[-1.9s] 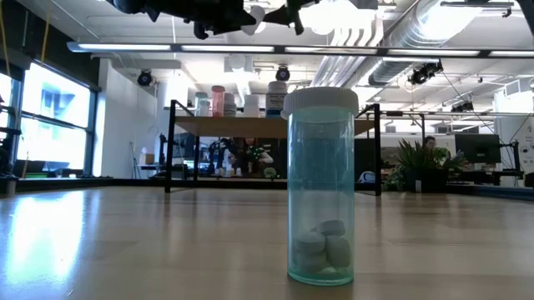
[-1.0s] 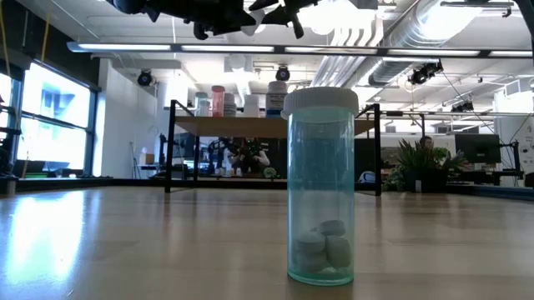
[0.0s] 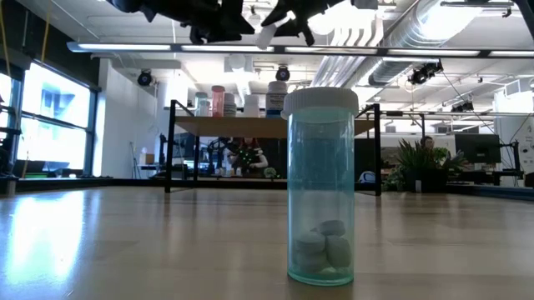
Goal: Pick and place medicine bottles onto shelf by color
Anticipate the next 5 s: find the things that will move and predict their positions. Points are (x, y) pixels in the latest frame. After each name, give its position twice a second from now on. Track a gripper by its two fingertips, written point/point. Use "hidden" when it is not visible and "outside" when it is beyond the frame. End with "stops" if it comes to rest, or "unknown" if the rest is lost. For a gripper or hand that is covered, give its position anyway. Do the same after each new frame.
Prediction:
small white medicine bottle: (266, 35) (279, 69) hidden hidden hidden hidden hidden hidden hidden hidden hidden
robot's left gripper: (242, 37)/(254, 32) (235, 26)/(248, 20) (231, 19)/(244, 12) (232, 24)/(244, 17) (232, 25)/(244, 18) (232, 25)/(244, 18) (232, 25)/(244, 18) (232, 25)/(244, 18) (231, 33)/(243, 27) (243, 37)/(250, 29) (249, 33)/(251, 21)
robot's right gripper: (262, 25)/(266, 32) (272, 60)/(278, 65) (270, 84)/(275, 88) (277, 103)/(283, 105) (282, 105)/(289, 108) (284, 107)/(291, 110) (286, 109)/(293, 112) (284, 109)/(294, 113) (289, 89)/(299, 94) (304, 67)/(314, 76) (317, 46)/(326, 60)

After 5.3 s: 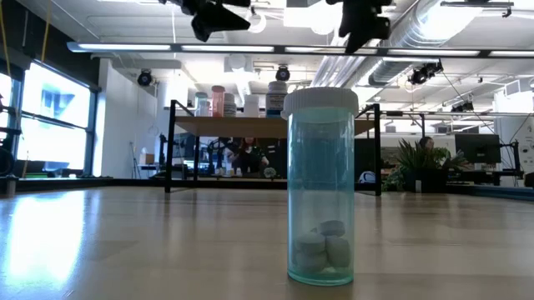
teal pill bottle with white cap: (320, 186) (320, 186) (320, 186) (320, 186) (320, 186) (320, 186) (320, 186) (325, 184) (302, 151) (262, 89) (262, 62)
robot's left gripper: (250, 26)/(251, 7) (227, 7)/outside outside (95, 10)/outside (85, 32)/outside (83, 32)/outside (83, 32)/outside (83, 32)/outside (83, 33)/outside (122, 44)/(110, 5) (194, 43)/(189, 14)
robot's right gripper: (340, 39)/(346, 55) outside/(386, 16) outside outside outside (374, 15)/(289, 62) (402, 111)/(299, 137) (356, 120)/(304, 132) (322, 129)/(290, 137) (269, 60)/(259, 70) (261, 47)/(258, 53)

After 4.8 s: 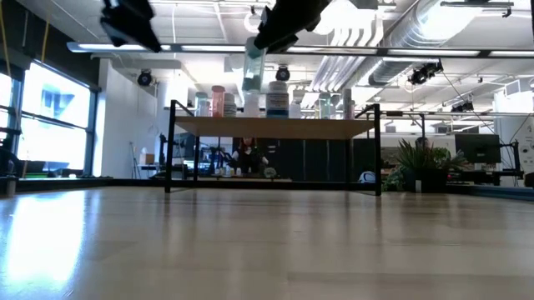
teal pill bottle with white cap: (254, 66) (275, 56) (293, 77) (300, 91) (300, 100) stops
robot's left gripper: (160, 53)/(153, 24) (217, 45)/(214, 22) (221, 54)/(219, 37) (228, 44)/(225, 27) (228, 45)/(225, 27) (228, 45)/(225, 27) (228, 45)/(225, 27) (228, 45)/(225, 27) (227, 45)/(225, 27) (227, 45)/(225, 27) (209, 14)/outside
robot's right gripper: (260, 49)/(255, 57) (275, 44)/(275, 49) (297, 49)/(300, 52) (297, 84)/(300, 86) (301, 90)/(304, 91) (300, 87)/(302, 89) (300, 92)/(302, 94) (298, 96)/(300, 98) (298, 98)/(303, 100) (293, 85)/(299, 88) (286, 44)/(292, 51)

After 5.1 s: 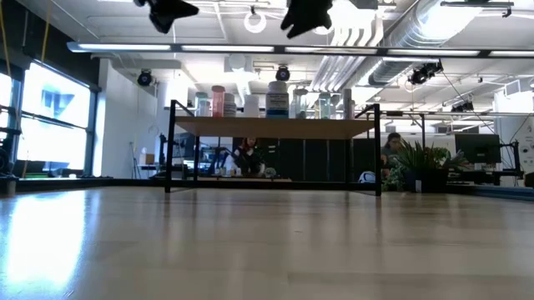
robot's left gripper: (200, 11)/outside (169, 40)/(157, 17) (156, 79)/(142, 59) (154, 101)/(141, 82) (148, 118)/(139, 94) (151, 115)/(138, 99) stops
robot's right gripper: (283, 33)/(289, 41) outside outside outside outside (410, 19)/(409, 30) (417, 61)/(414, 74) (419, 57)/(411, 74) (416, 75)/(409, 92) (414, 80)/(408, 97) (414, 80)/(408, 97)

